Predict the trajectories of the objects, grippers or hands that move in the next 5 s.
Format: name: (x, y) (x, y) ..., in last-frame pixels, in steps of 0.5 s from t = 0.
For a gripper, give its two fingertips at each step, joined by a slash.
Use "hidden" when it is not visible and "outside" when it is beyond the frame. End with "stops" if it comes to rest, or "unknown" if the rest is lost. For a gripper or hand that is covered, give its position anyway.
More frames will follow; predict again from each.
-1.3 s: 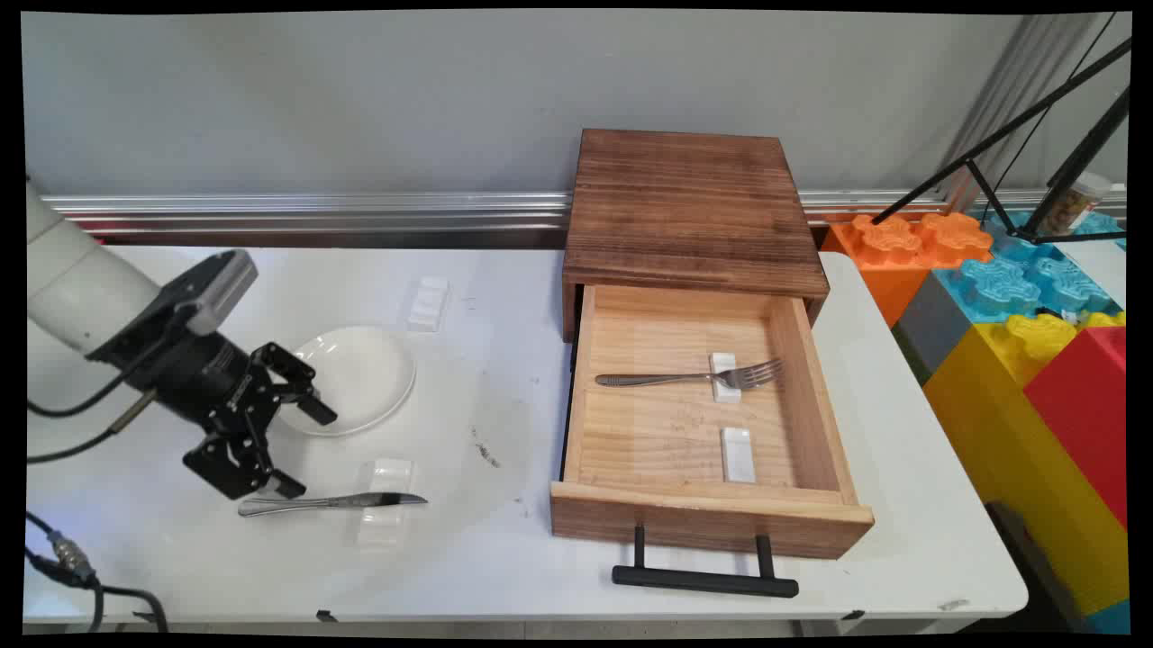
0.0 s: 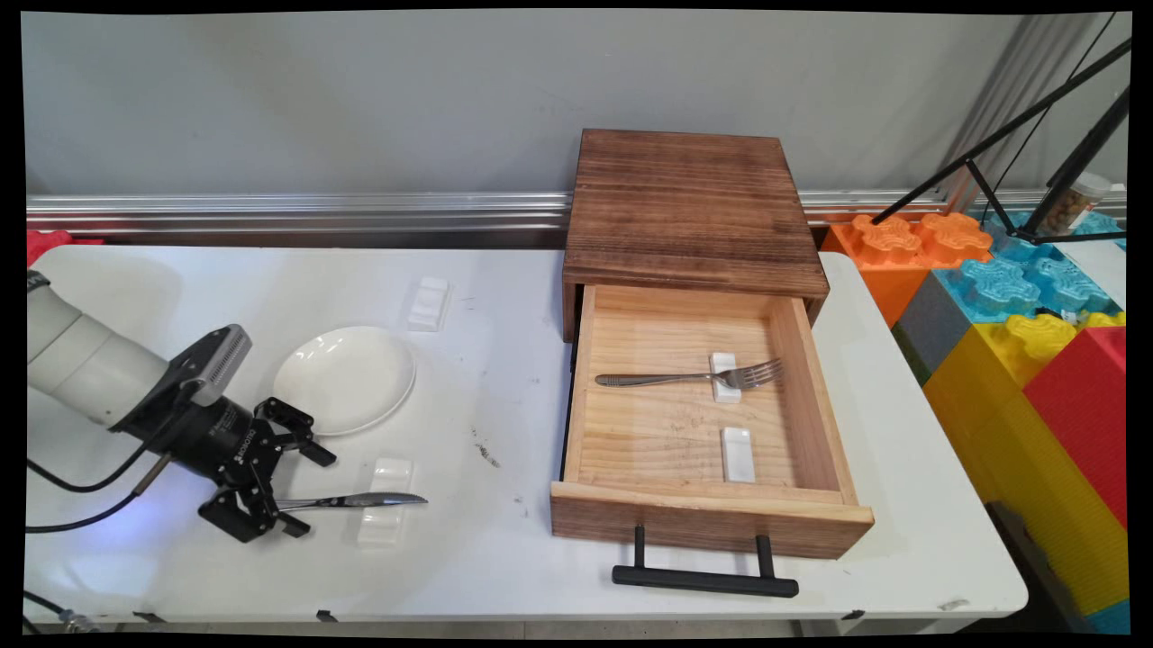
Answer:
silver table knife: (333, 502) (333, 502) (333, 502) (333, 502) (332, 502) (331, 496) (348, 467) (392, 417) (463, 373) (544, 348) (623, 355)
black robot gripper: (331, 461)/(305, 531) (333, 465)/(305, 535) (334, 470)/(305, 540) (339, 482)/(317, 534) (337, 497)/(330, 516) (337, 490)/(331, 506) (352, 462)/(347, 478) (394, 412)/(389, 430) (463, 369)/(459, 388) (541, 345)/(537, 364) (619, 352)/(615, 371)

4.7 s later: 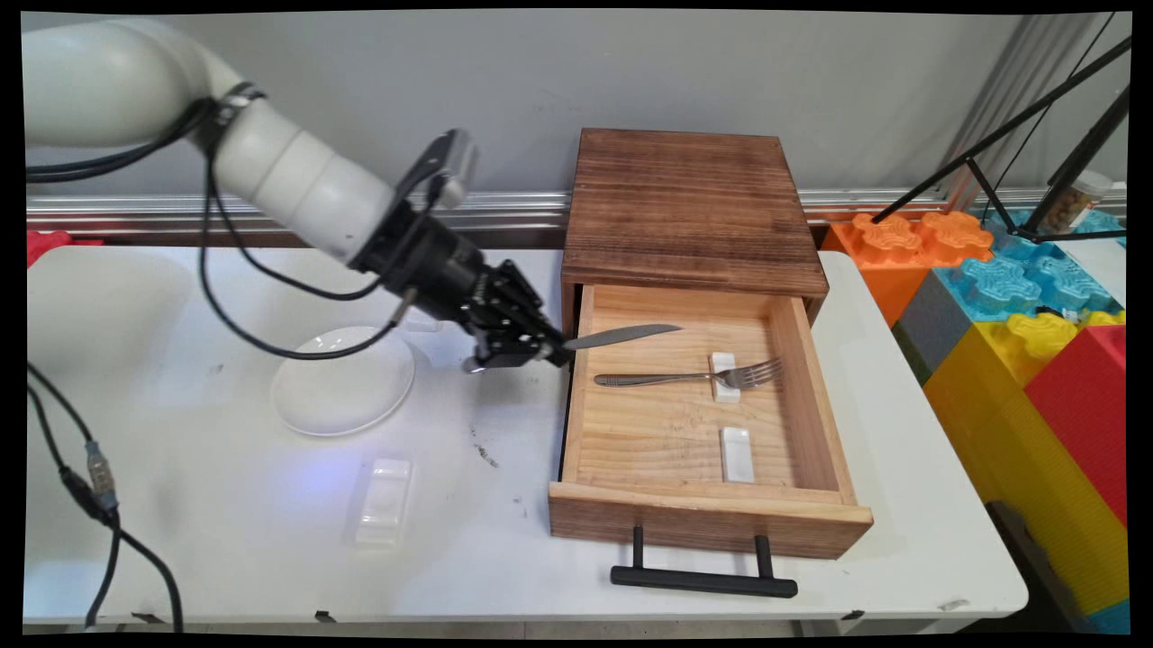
silver table knife: (573, 346) (647, 359) (703, 376) (716, 405) (716, 423) (712, 433) (713, 440) (715, 446) (711, 451) (704, 456) (697, 461)
black robot gripper: (569, 344)/(564, 362) (643, 356)/(640, 375) (701, 373)/(697, 391) (714, 401)/(711, 418) (714, 419)/(710, 436) (711, 430)/(707, 445) (713, 436)/(709, 451) (715, 442)/(711, 457) (711, 445)/(708, 463) (704, 445)/(702, 468) (697, 445)/(697, 474)

